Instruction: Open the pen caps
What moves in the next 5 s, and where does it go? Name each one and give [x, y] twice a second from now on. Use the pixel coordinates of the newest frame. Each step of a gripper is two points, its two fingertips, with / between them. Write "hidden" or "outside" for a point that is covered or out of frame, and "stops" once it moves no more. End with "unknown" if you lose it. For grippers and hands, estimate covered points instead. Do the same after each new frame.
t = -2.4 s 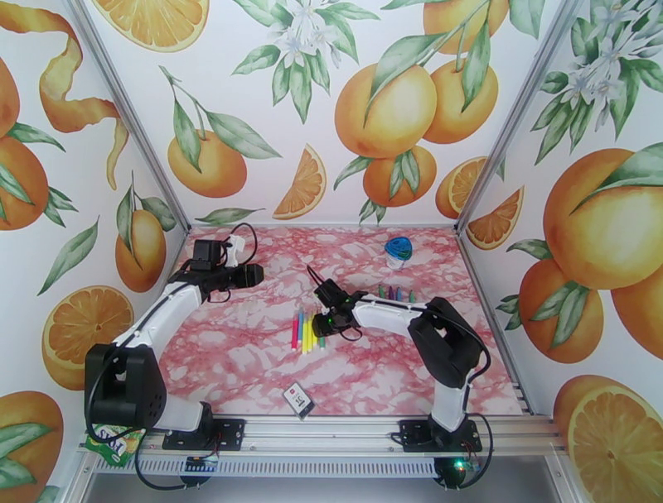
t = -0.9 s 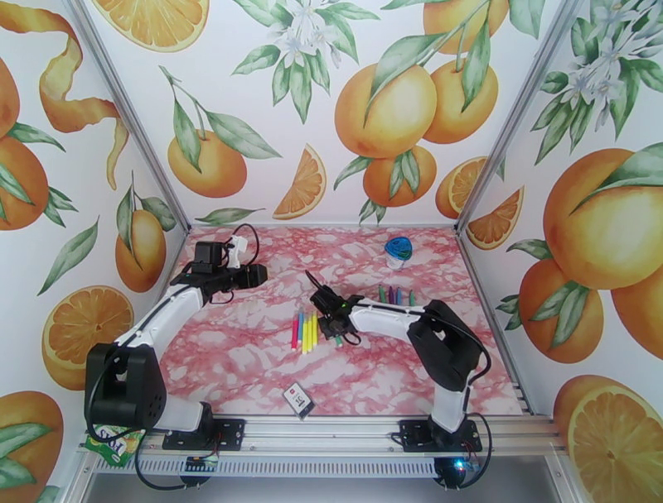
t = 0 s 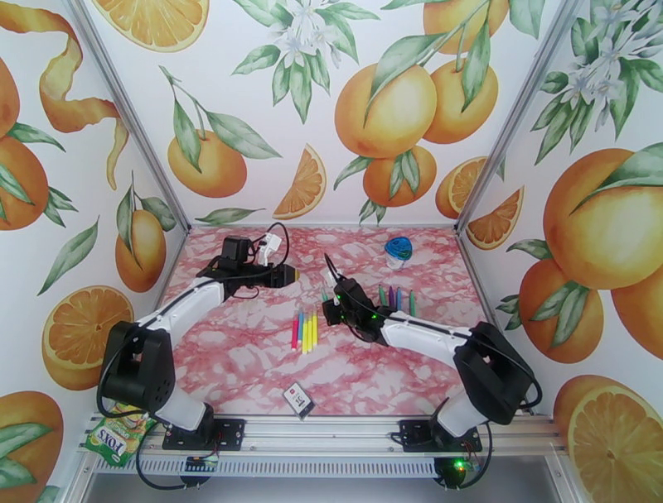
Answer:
green highlighter: [326, 301] [319, 294] stops
left gripper: [298, 279]/[298, 272] [306, 281]/[306, 272] [312, 283]/[313, 273] [315, 282]/[316, 273] [314, 282]/[315, 273] [314, 281]/[315, 272] [315, 279]/[316, 271] [316, 278]/[316, 271] [316, 276]/[316, 272] stops

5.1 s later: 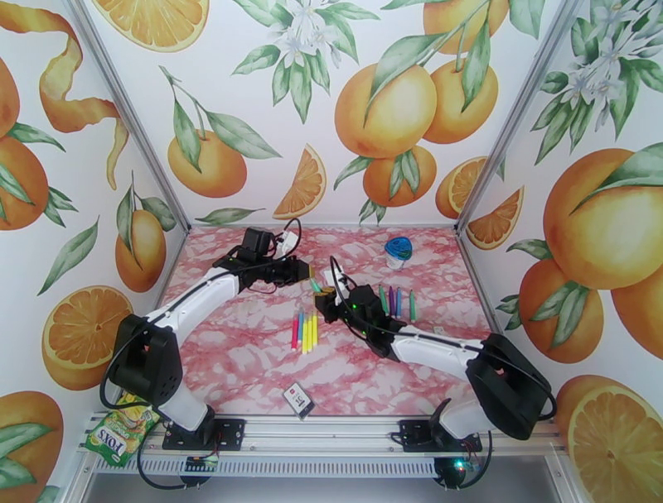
green highlighter: [319, 292] [329, 295] [339, 292] [348, 289] hidden hidden hidden hidden hidden [368, 302] hidden
left gripper: [313, 273]/[313, 270] [299, 269]/[299, 265] [288, 275]/[288, 272] [276, 281]/[276, 278] [273, 289]/[273, 286] [271, 297]/[271, 294] [267, 299]/[268, 297] [265, 302]/[266, 300] [262, 303]/[267, 301] [260, 301]/[269, 300] [271, 292]/[275, 286]
right gripper: [319, 297]/[323, 295] [329, 299]/[333, 297] [338, 298]/[342, 296] [347, 296]/[352, 294] [354, 298]/[358, 296] [360, 300]/[364, 299] [362, 303]/[366, 302] [363, 306]/[367, 305] [364, 307]/[369, 305] [363, 305]/[371, 303] [345, 306]/[350, 300]

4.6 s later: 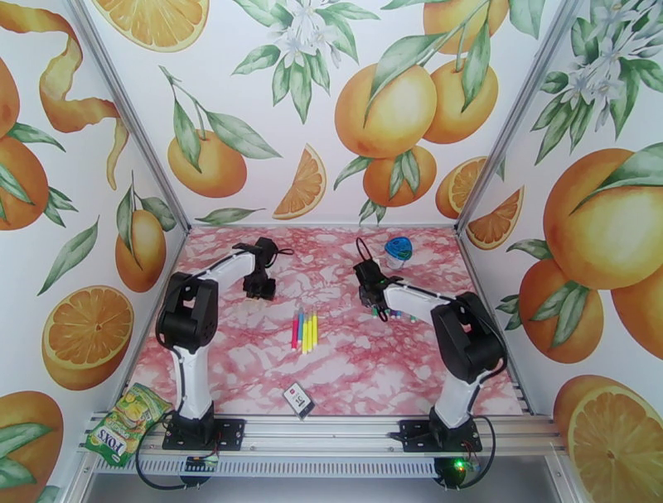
yellow highlighter: [315, 329] [315, 329] [315, 329] [314, 329] [316, 327] [320, 325] [324, 323] [328, 311] [318, 292] [314, 288] [311, 288]
left gripper: [260, 299]/[269, 298] [276, 289]/[278, 282] [269, 285]/[270, 277] [266, 285]/[267, 276] [265, 285]/[266, 276] [265, 284]/[266, 276] [266, 284]/[267, 275] [277, 279]/[277, 270] [291, 272]/[290, 264] [298, 272]/[297, 263] [303, 272]/[303, 264]
right gripper: [363, 303]/[371, 301] [339, 306]/[343, 299] [320, 324]/[323, 316] [312, 330]/[316, 322] [312, 331]/[316, 325] [318, 331]/[322, 327] [321, 329]/[326, 326] [326, 318]/[330, 316] [318, 300]/[322, 298] [314, 296]/[318, 294] [311, 295]/[315, 293]

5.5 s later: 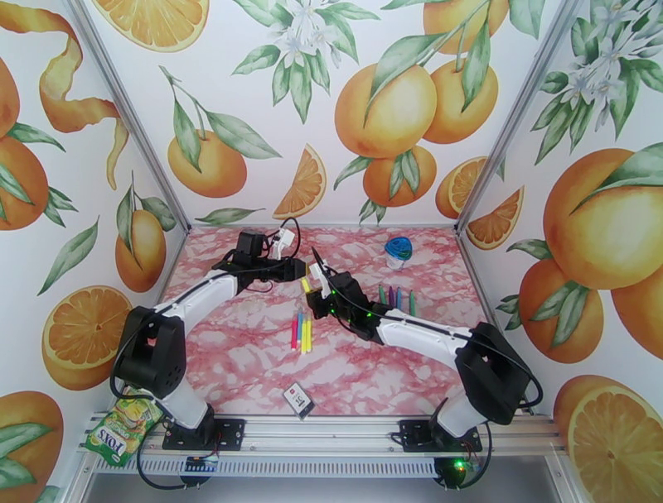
yellow highlighter: [308, 289] [309, 286] [309, 285] [309, 285] [312, 288] [315, 294] [320, 299] [328, 297] [336, 295] [339, 298] [345, 301]
left gripper: [308, 273]/[308, 265] [309, 273]/[309, 265] [310, 272]/[310, 267] [311, 271]/[311, 268] [311, 269]/[311, 266] [298, 257]/[298, 254] [284, 256]/[285, 253] [281, 277]/[281, 274] [277, 298]/[278, 296] [273, 303]/[274, 301] [270, 306]/[271, 304]
right gripper: [308, 295]/[312, 293] [307, 292]/[311, 290] [307, 291]/[311, 289] [308, 291]/[312, 289] [310, 291]/[314, 289] [313, 298]/[318, 295] [319, 303]/[323, 301] [326, 301]/[330, 300] [333, 300]/[337, 299] [337, 304]/[341, 303] [343, 306]/[347, 305]

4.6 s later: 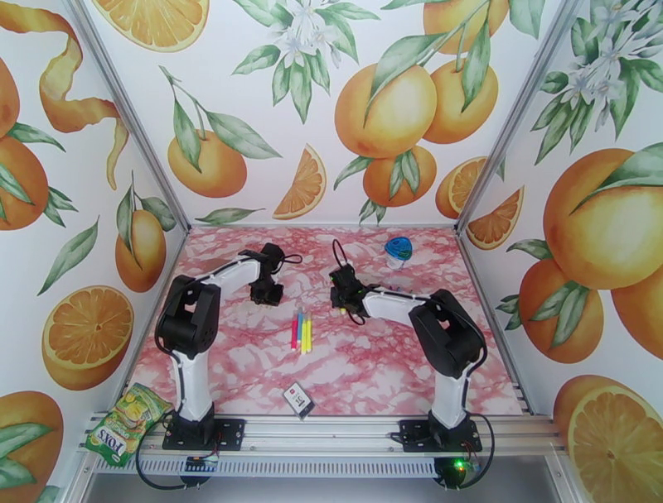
yellow highlighter: [340, 299] [346, 301] [354, 301] hidden hidden [371, 301] stops
left gripper: [272, 304]/[273, 302] [270, 306]/[271, 304] [269, 307]/[270, 305] [268, 307]/[270, 305] [264, 307]/[273, 306] [269, 300]/[277, 297] [277, 291]/[280, 283] [272, 286]/[272, 277] stops
right gripper: [338, 304]/[342, 303] [344, 306]/[348, 305] [351, 306]/[355, 305] [357, 307]/[361, 306] [356, 307]/[365, 306] [357, 304]/[366, 302] [338, 307]/[344, 302] [319, 323]/[322, 315] [307, 333]/[310, 325] [306, 337]/[309, 330] [311, 337]/[317, 331]

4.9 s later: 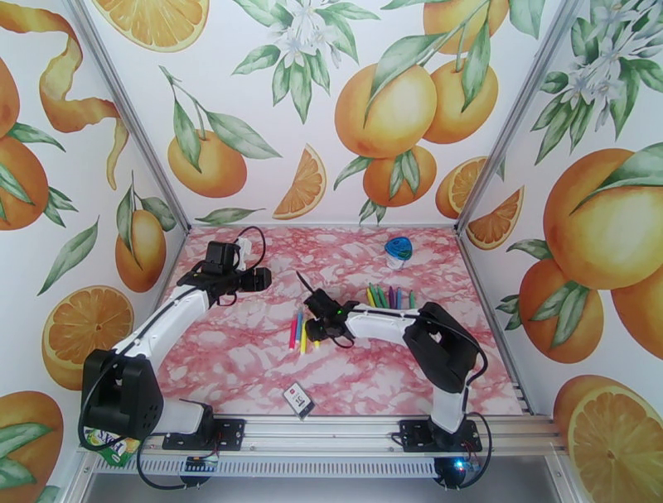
yellow highlighter: [314, 331] [319, 329] hidden hidden hidden [314, 295] stops
left gripper: [270, 283]/[270, 274] [273, 282]/[273, 273] [274, 282]/[274, 273] [280, 282]/[280, 273] [292, 282]/[292, 274] [305, 282]/[305, 274] [312, 283]/[312, 273] stops
right gripper: [310, 337]/[315, 331] [317, 337]/[323, 332] [318, 337]/[323, 334] [318, 332]/[322, 329] [316, 319]/[320, 317] [314, 306]/[318, 304] [311, 300]/[315, 298] stops

